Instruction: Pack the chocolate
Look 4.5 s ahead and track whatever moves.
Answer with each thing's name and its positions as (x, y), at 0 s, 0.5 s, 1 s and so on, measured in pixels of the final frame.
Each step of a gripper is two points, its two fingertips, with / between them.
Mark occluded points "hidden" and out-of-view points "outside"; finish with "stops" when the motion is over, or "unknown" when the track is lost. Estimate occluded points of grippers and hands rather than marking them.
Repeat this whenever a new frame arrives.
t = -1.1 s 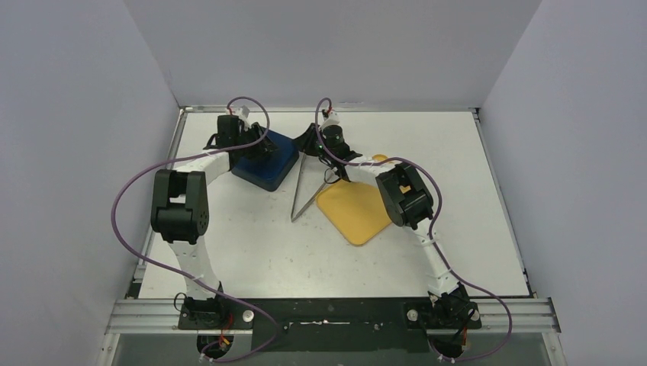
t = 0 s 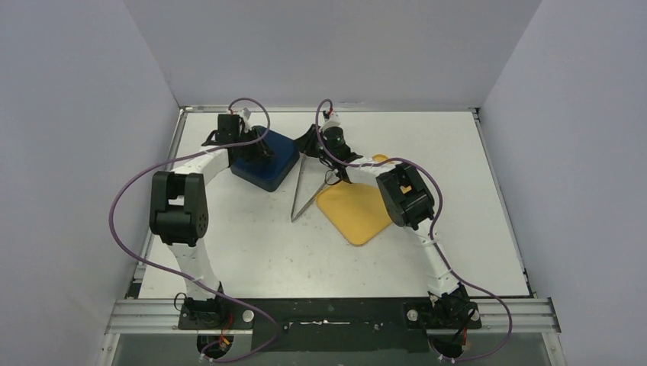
dark blue box: (265, 160) (264, 159) (264, 159) (260, 159) (253, 159) (249, 157) (246, 155) (237, 150) (221, 143) (221, 143)
robot's left gripper: (270, 157)/(273, 155) (264, 148)/(266, 147) (265, 148)/(267, 147) (245, 149)/(247, 147) (250, 149)/(258, 146) (263, 154)/(277, 156) (262, 156)/(277, 160) (244, 142)/(257, 145) (246, 121)/(261, 123) (261, 128)/(281, 122)
robot's right gripper: (296, 144)/(298, 145) (297, 144)/(299, 145) (299, 142)/(303, 143) (300, 144)/(303, 145) (285, 143)/(293, 144) (316, 108)/(335, 111) (358, 114)/(378, 119) (366, 126)/(385, 130) (364, 154)/(386, 155) (392, 166)/(421, 170)

